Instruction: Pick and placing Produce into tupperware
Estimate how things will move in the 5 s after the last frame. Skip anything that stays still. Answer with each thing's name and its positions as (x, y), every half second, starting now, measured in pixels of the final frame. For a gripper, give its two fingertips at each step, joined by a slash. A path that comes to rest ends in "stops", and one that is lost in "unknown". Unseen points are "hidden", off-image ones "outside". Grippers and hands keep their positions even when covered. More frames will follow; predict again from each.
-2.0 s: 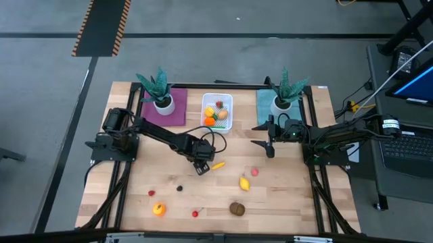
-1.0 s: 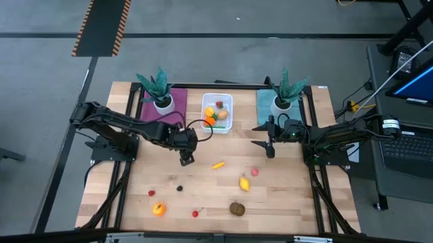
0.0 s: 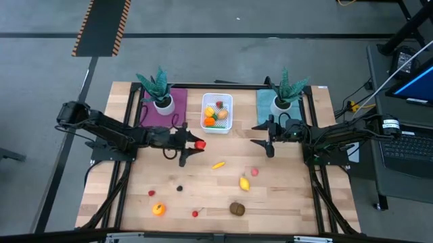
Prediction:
red strawberry: (200, 144) (203, 132) (207, 120) (212, 110) (217, 106) (215, 106) stops
robot's left gripper: (204, 142)/(204, 150) (204, 135)/(204, 143) (204, 117)/(207, 124) (217, 104)/(221, 110) (219, 104)/(223, 110) (216, 106)/(220, 112) (213, 100)/(217, 105) (214, 97)/(217, 102) (212, 98)/(216, 103) (212, 97)/(217, 104) (213, 94)/(218, 102)

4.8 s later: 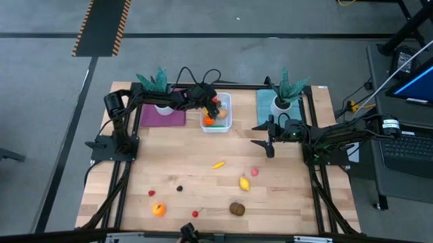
robot's left gripper: (213, 96)/(217, 103) (215, 94)/(220, 103) (209, 121)/(212, 132) (195, 145)/(195, 158) (191, 155)/(191, 167) (189, 169)/(186, 181) (187, 176)/(182, 187) stops
robot's right gripper: (251, 140)/(252, 130) (251, 140)/(252, 130) (251, 144)/(251, 133) (251, 149)/(250, 138) (250, 168)/(246, 155) (253, 179)/(250, 166) (251, 184)/(248, 172) (254, 181)/(255, 169) (254, 179)/(257, 168) stops

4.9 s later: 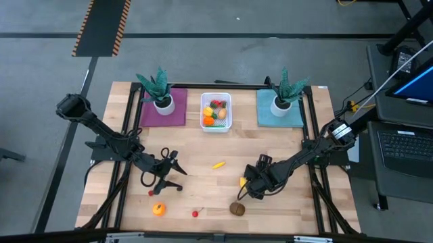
small pink fruit: hidden hidden hidden hidden (253, 159) (252, 156) (250, 146) (246, 133) (236, 121) (226, 113) (224, 112)
robot's left gripper: (187, 175)/(183, 187) (187, 175)/(183, 187) (187, 175)/(183, 187) (187, 175)/(183, 187) (192, 168)/(188, 179) (197, 163)/(193, 175) (201, 142)/(201, 154) (202, 137)/(202, 148) (201, 134)/(202, 145) (201, 137)/(201, 148) (201, 142)/(200, 152)
robot's right gripper: (252, 178)/(255, 169) (252, 176)/(254, 170) (253, 176)/(254, 171) (253, 164)/(255, 159) (247, 163)/(248, 158) (249, 161)/(250, 156) (247, 149)/(248, 144) (245, 135)/(246, 130) (233, 123)/(235, 119) (220, 116)/(222, 112) (220, 118)/(222, 114)

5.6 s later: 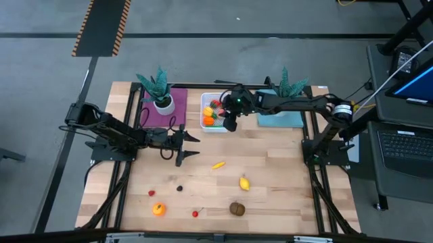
small pink fruit: (221, 111) (219, 116) (217, 122) stops
robot's left gripper: (201, 142)/(200, 153) (201, 142)/(200, 153) (200, 142)/(200, 153) (201, 141)/(201, 152) (202, 142)/(201, 153) (201, 150)/(199, 162) (200, 155)/(197, 166) (200, 157)/(196, 169) (198, 161)/(195, 173) stops
robot's right gripper: (220, 115)/(222, 111) (218, 120)/(220, 116) (217, 121)/(219, 114) (221, 119)/(223, 112) (243, 136)/(243, 127) (254, 153)/(252, 144) (254, 158)/(251, 149) (252, 171)/(250, 161) (245, 182)/(245, 172) (246, 181)/(250, 173) (241, 185)/(245, 177)

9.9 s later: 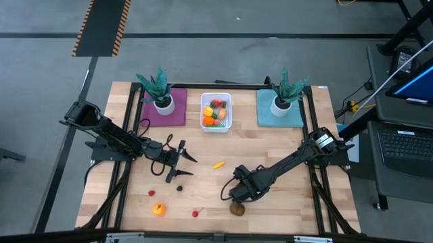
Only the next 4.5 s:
yellow lemon: hidden hidden hidden (248, 152) (248, 150) (248, 148) (248, 135) (248, 124) (240, 116) (228, 106)
robot's left gripper: (198, 163)/(194, 174) (198, 163)/(194, 174) (198, 163)/(194, 174) (198, 163)/(194, 174) (198, 163)/(194, 174) (198, 163)/(194, 174) (198, 148)/(198, 160) (198, 139)/(200, 150) stops
robot's right gripper: (243, 186)/(250, 180) (242, 185)/(248, 178) (243, 168)/(248, 160) (245, 157)/(249, 150) (242, 149)/(244, 141) (244, 153)/(245, 144) (243, 143)/(245, 135) (244, 127)/(248, 121) (237, 120)/(241, 114) (224, 106)/(228, 101)

